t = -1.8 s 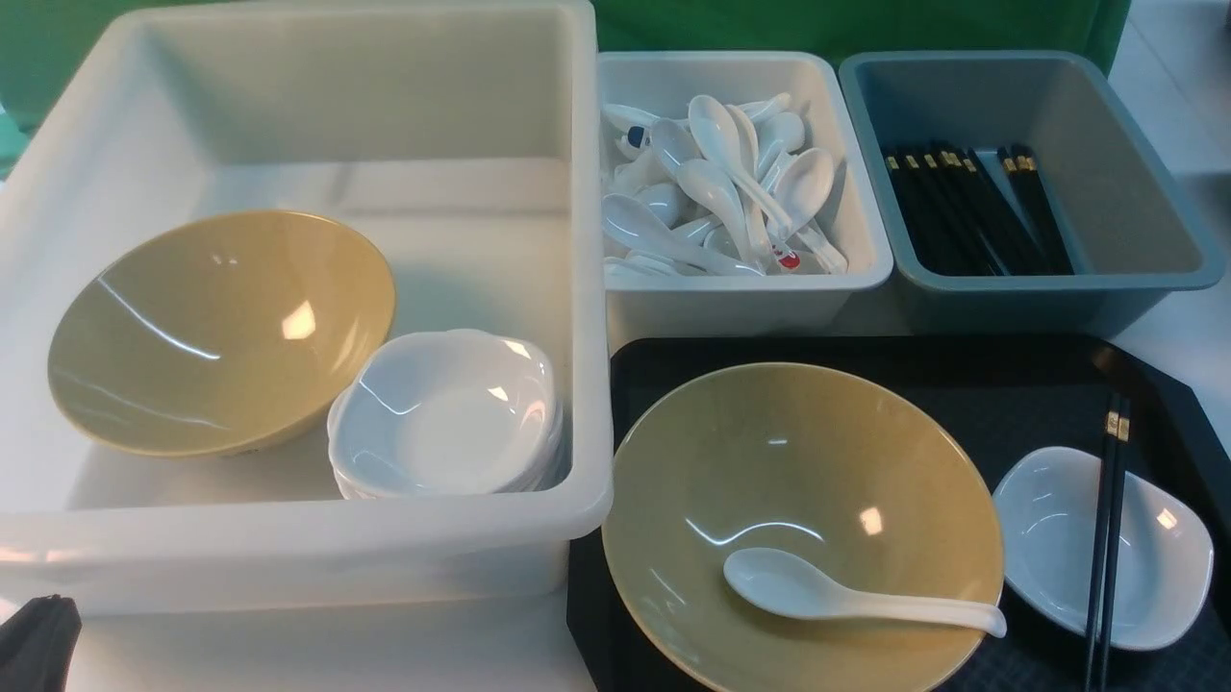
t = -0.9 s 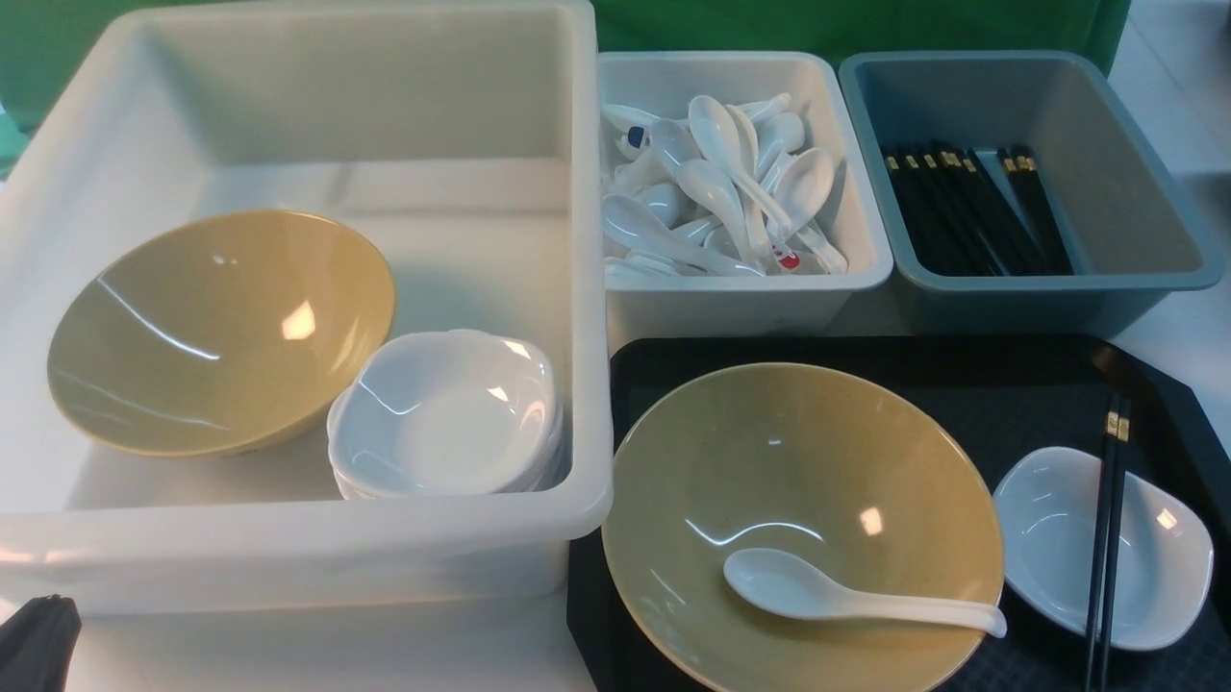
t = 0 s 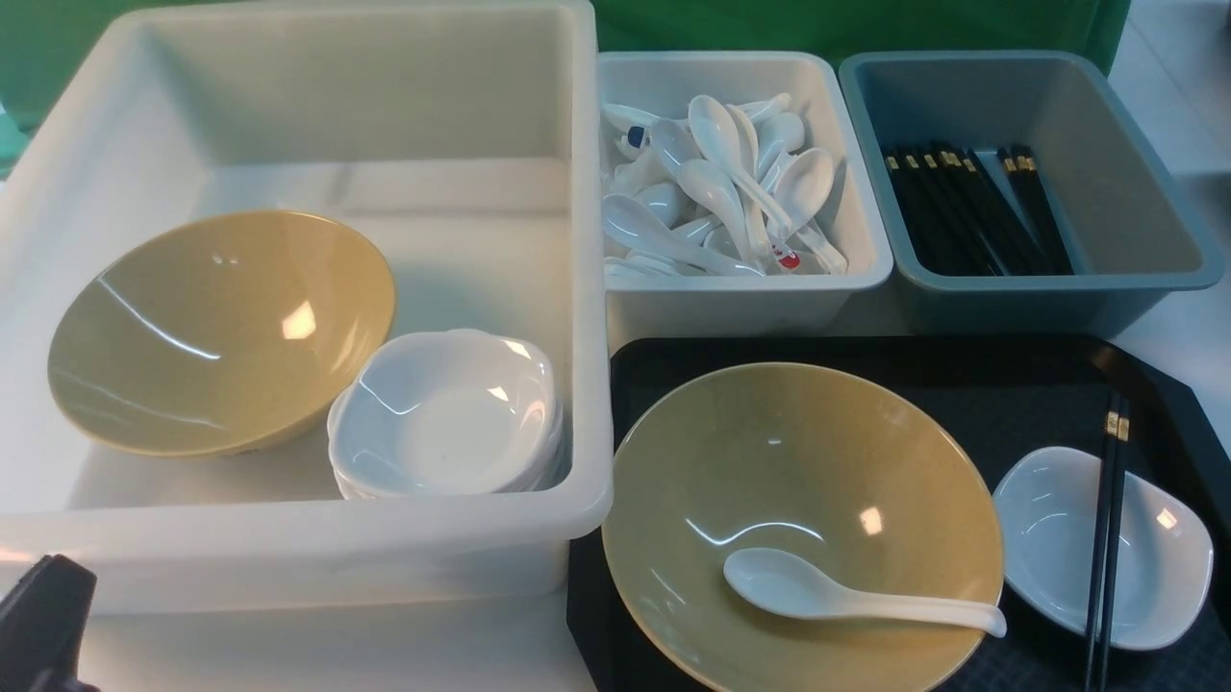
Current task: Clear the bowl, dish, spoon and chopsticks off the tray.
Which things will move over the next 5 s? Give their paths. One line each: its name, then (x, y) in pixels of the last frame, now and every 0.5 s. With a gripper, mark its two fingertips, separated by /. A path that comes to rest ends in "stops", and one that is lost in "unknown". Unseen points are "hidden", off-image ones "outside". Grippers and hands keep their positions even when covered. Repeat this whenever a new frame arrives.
black chopsticks: (1106, 548) (1106, 548) (1106, 548) (1106, 548) (1106, 548) (1107, 548) (1132, 526) (1138, 283) (1035, 122) (953, 174) hidden
white soup spoon: (854, 594) (854, 594) (854, 594) (854, 594) (854, 594) (854, 594) (854, 594) (854, 594) (854, 594) (854, 594) (859, 556)
robot's left gripper: (70, 582)/(70, 581) (88, 559)/(88, 558) (51, 372)/(52, 372) (330, 413)/(331, 414) (617, 494)/(617, 495) (618, 494)/(618, 495) (610, 503)/(611, 503) (631, 465)/(631, 465) (681, 194)/(681, 194) (601, 266)/(602, 266) (476, 471)/(476, 472)
robot's right gripper: outside outside outside (1229, 413)/outside (1172, 556)/(1227, 549) (1069, 562)/(1165, 567) (1099, 547)/(1123, 548) (1132, 251)/(1158, 249) (989, 29)/(1009, 29) (963, 124)/(1030, 115) (916, 286)/(974, 237)

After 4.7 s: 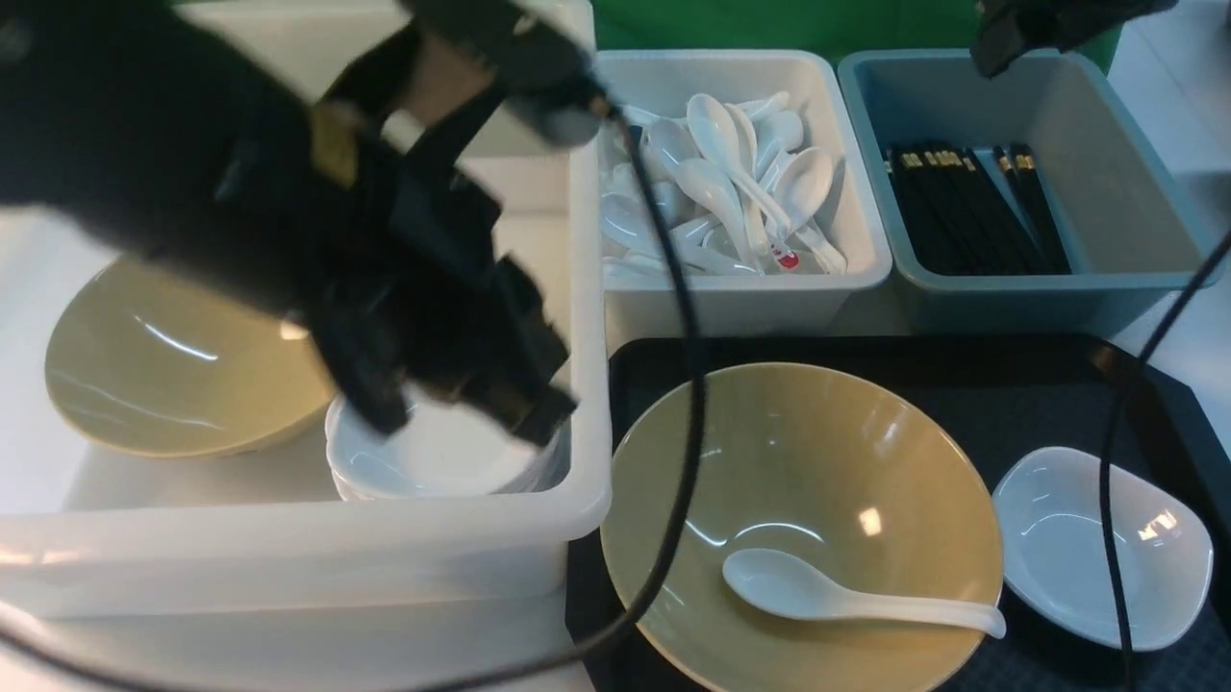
white soup spoon: (854, 594) (862, 531) (871, 467) (879, 404) (822, 310) (765, 216) (731, 160) hidden hidden hidden (731, 160)
large tan bowl: (802, 531) (802, 531) (802, 531) (802, 531) (802, 531) (802, 531) (802, 531) (806, 534) (781, 436) (704, 181) (171, 196)
robot's left gripper: (547, 352)/(547, 352) (470, 473)/(470, 473) (475, 466)/(476, 467) (442, 469)/(443, 470) (413, 453)/(414, 454) (430, 431)/(430, 431) (669, 315)/(679, 325) (719, 334)/(762, 387) (760, 399)/(768, 406) (514, 48)/(517, 48) outside
robot's right gripper: (976, 66)/(1048, 46) (904, 515)/(947, 450) (866, 641)/(886, 579) (895, 442)/(908, 417) (752, 67)/(776, 59) (786, 76)/(868, 38) (1027, 158)/(1129, 104) outside outside (1047, 281)/(1054, 271) (670, 218)/(673, 211)

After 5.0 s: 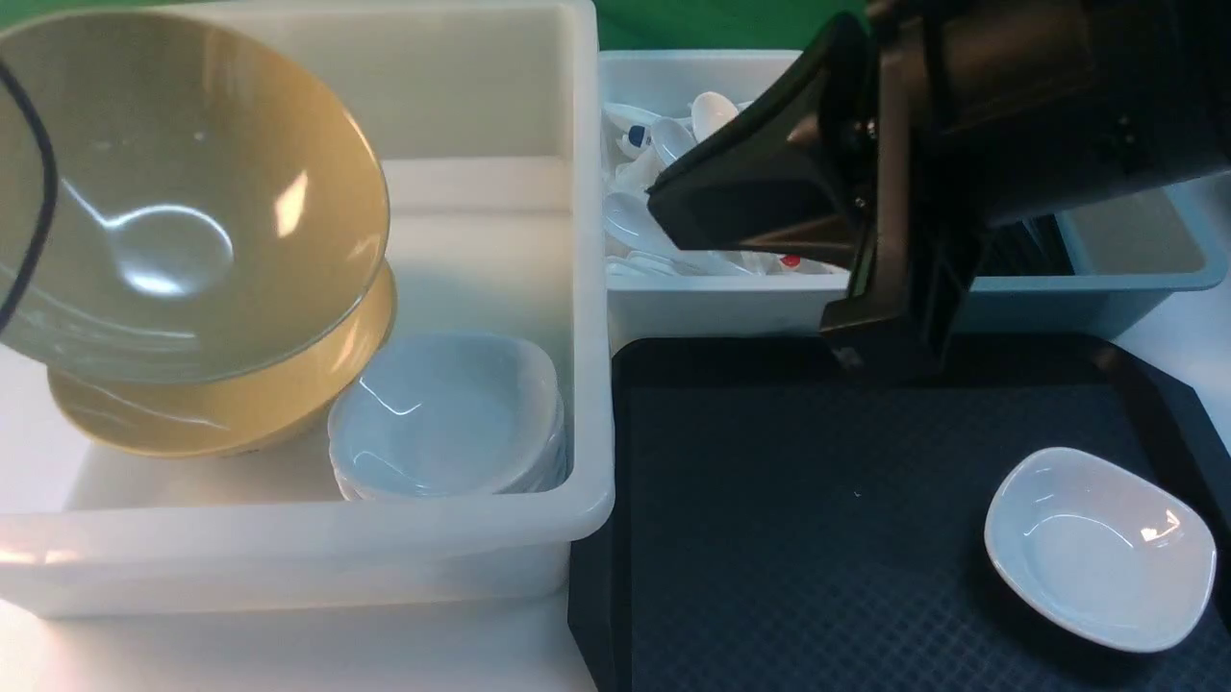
large tan bowl: (171, 196) (204, 298) (233, 309) stops
small white dish: (1100, 548) (1100, 548) (1100, 548) (1100, 548) (1100, 548) (1082, 491) (1063, 434) (776, 396) (421, 363) (429, 380) (438, 398)
robot's left gripper: outside (49, 303)/(71, 291) outside (658, 238)/(659, 238) (946, 425)/(993, 464) (1018, 514)/(1080, 561) (1036, 457)/(1038, 458) (537, 166)/(539, 167) (341, 337)/(343, 337) (305, 333)/(385, 355) (82, 379)/(146, 393)
robot's right gripper: (670, 218)/(673, 211) (669, 284)/(672, 277) (693, 280)/(696, 273) (1168, 314)/(1173, 309) outside outside outside (1032, 370)/(1036, 364) (624, 443)/(627, 435) (678, 453)/(681, 444) (800, 365)/(804, 355)

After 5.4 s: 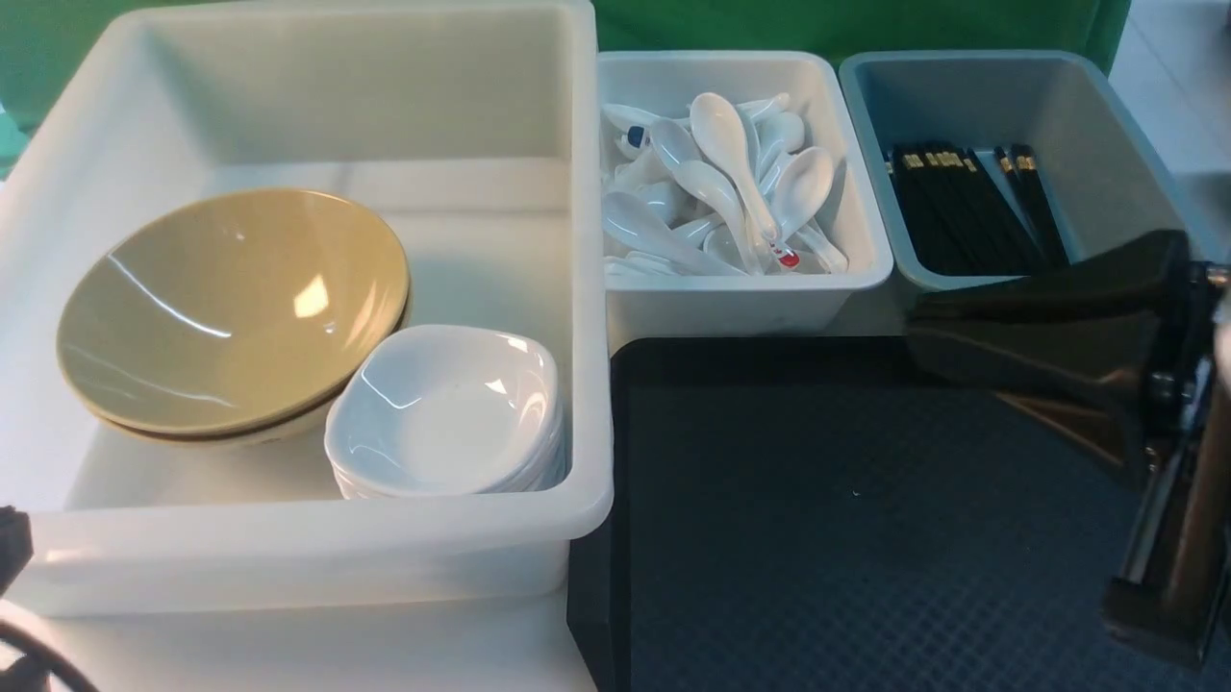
robot's left gripper: (8, 535)/(9, 535) outside outside outside outside outside outside (18, 574)/(18, 574) (58, 621)/(58, 621) stops
robot's right gripper: (917, 349)/(923, 338) (959, 378)/(965, 365) (959, 398)/(967, 383) outside outside stops

